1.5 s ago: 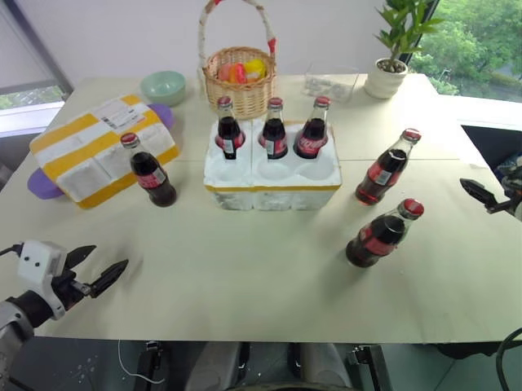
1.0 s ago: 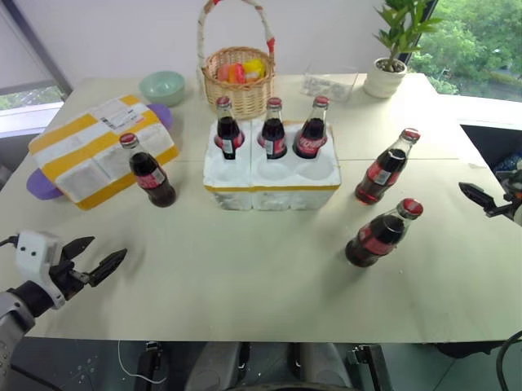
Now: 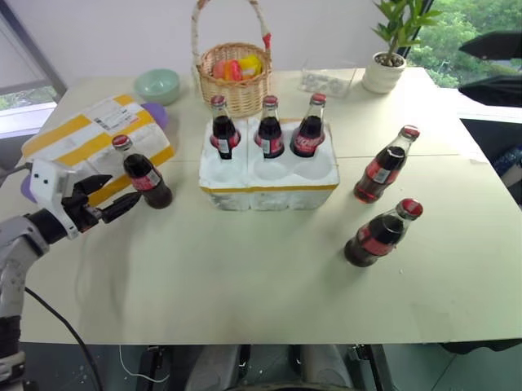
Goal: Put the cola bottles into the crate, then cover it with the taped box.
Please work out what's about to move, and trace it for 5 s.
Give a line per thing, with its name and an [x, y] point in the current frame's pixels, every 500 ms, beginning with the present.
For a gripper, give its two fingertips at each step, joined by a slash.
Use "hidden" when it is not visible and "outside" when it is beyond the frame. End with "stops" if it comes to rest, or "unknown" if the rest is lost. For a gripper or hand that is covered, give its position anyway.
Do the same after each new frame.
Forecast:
glass cola bottle: [145, 175] [146, 175] [146, 174] [139, 155] [197, 110] [214, 139] [222, 145] [229, 150] [235, 155] stops
white foam box with yellow tape: [98, 152] [98, 152] [98, 152] [96, 147] [95, 149] [95, 149] [101, 146] [108, 144] [112, 143] stops
left gripper: [113, 176]/[142, 193] [128, 173]/[155, 188] [144, 169]/[167, 182] [139, 155]/[163, 169] [200, 112]/[219, 134] [219, 142]/[230, 160] [223, 156]/[229, 184] [227, 171]/[228, 207] [234, 183]/[232, 226] [239, 183]/[236, 225] [243, 182]/[241, 223]
right gripper: [458, 49]/[458, 89] [435, 68]/[442, 113] [411, 86]/[427, 138] [403, 99]/[412, 144] [395, 118]/[396, 163] [402, 120]/[398, 161] [432, 149]/[422, 186] [461, 179]/[445, 211] [465, 226]/[443, 252] [431, 225]/[406, 247] [397, 223]/[369, 242]

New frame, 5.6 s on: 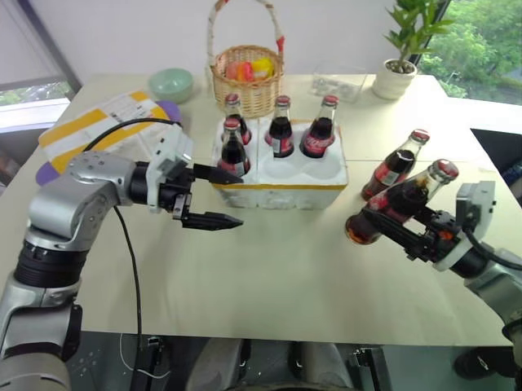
glass cola bottle: [233, 155] [223, 156] [223, 156] [224, 155] [228, 154] [228, 154] [228, 154] [226, 154] stops
glass cola bottle: [396, 205] [308, 96] [272, 151] [274, 157] [275, 155] [275, 155] [276, 155] [274, 155] stops
glass cola bottle: [394, 169] [385, 168] [383, 166] [385, 167] [386, 166] [386, 166] [389, 166] [382, 134] [350, 113] [315, 154] [314, 159]
white foam box with yellow tape: [111, 143] [98, 148] [96, 150] [99, 148] [102, 146] [102, 146] [103, 146] [100, 147] [97, 149] stops
left gripper: [244, 181]/[244, 222] [228, 154]/[233, 195] [207, 149]/[219, 190] [217, 147]/[227, 189] [240, 151]/[245, 193] [246, 152]/[250, 195] [241, 153]/[246, 196] [236, 152]/[243, 194] [233, 150]/[242, 191] [220, 151]/[233, 192] [128, 174]/[146, 202]
right gripper: [393, 199]/[361, 209] [303, 95]/[277, 110] [272, 147]/[253, 171] [290, 151]/[268, 180] [368, 165]/[343, 185] [422, 171]/[389, 178] [398, 161]/[371, 169] [378, 130]/[350, 138] [343, 113]/[316, 124] [312, 145]/[290, 166] [340, 130]/[323, 157]

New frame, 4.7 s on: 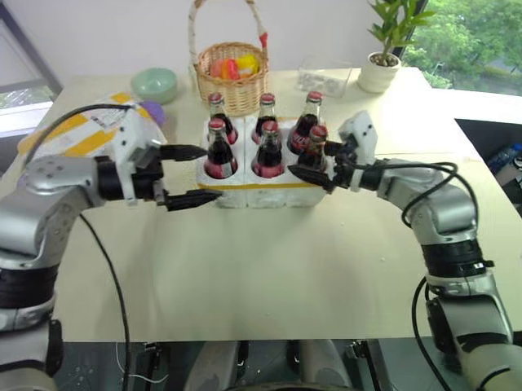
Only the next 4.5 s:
white foam box with yellow tape: [94, 150] [97, 150] [101, 148] [104, 147] [106, 145] [95, 112] [166, 111] [237, 110] [280, 115] [280, 127]
left gripper: [207, 152]/[223, 193] [75, 188]/[94, 209] [35, 182]/[51, 201] [48, 170]/[56, 188] [52, 173]/[55, 180] [30, 138]/[34, 146] [91, 120]/[94, 129] [153, 103]/[155, 111] [184, 106]/[185, 119] [172, 143]/[166, 172]
right gripper: [309, 143]/[287, 168] [360, 121]/[347, 150] [383, 113]/[376, 153] [395, 111]/[388, 155] [404, 112]/[396, 156] [418, 121]/[410, 158] [421, 124]/[409, 159] [423, 126]/[408, 159] [424, 130]/[408, 161] [425, 133]/[409, 164]

